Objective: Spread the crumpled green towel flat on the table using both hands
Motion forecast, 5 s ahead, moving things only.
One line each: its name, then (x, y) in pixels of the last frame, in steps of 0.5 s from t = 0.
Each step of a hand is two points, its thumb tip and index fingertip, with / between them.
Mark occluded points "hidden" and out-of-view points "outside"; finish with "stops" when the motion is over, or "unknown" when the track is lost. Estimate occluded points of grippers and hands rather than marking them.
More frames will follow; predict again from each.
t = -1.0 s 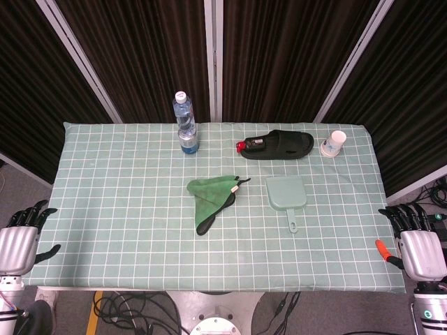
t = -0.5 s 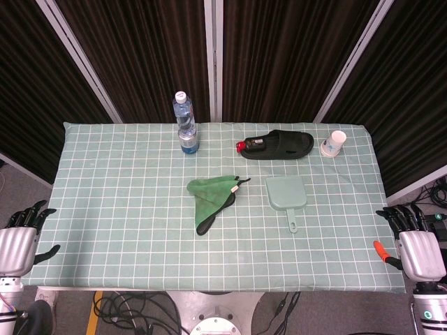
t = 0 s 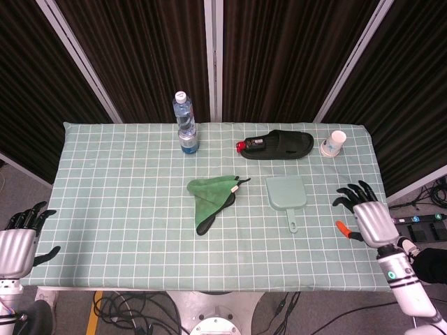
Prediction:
green towel with black trim: (212, 198) (212, 198) (212, 198) (212, 198) (210, 198) (210, 188) (192, 183) (186, 184) (184, 186) (188, 186) (190, 185)
left robot hand: (59, 248)/(55, 211) (56, 250)/(51, 213) (54, 249)/(49, 214) (53, 247)/(46, 211) (87, 234)/(85, 202) (142, 218)/(142, 188) (166, 215)/(166, 187) (180, 214)/(177, 193) (180, 215)/(175, 194) (175, 213)/(174, 199) (166, 208)/(165, 202)
right robot hand: (337, 223)/(333, 204) (273, 195)/(266, 179) (244, 189)/(234, 175) (230, 191)/(223, 181) (221, 184)/(212, 173) (210, 172)/(201, 158) (188, 169)/(182, 154) (182, 170)/(177, 155) (180, 174)/(175, 159) (186, 175)/(181, 160) (199, 178)/(193, 163)

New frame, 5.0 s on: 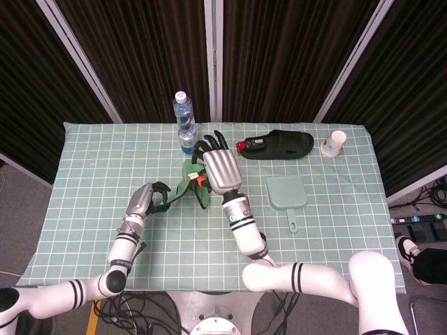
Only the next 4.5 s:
green towel with black trim: (190, 185) (190, 189) (183, 174) (182, 163) (179, 194) (183, 210) (188, 220) (191, 230) stops
left robot hand: (166, 208)/(165, 202) (149, 199)/(148, 191) (141, 170)/(139, 163) (138, 168)/(135, 161) (137, 210)/(137, 203) (138, 235)/(137, 228) (145, 252)/(150, 237) (144, 261)/(160, 227) (127, 241)/(133, 205) (89, 235)/(83, 197)
right robot hand: (199, 178)/(193, 163) (220, 184)/(216, 169) (216, 175)/(211, 161) (220, 170)/(213, 156) (224, 211)/(213, 201) (228, 236)/(217, 227) (232, 250)/(221, 241) (237, 259)/(227, 247) (254, 253)/(239, 224) (310, 236)/(302, 204)

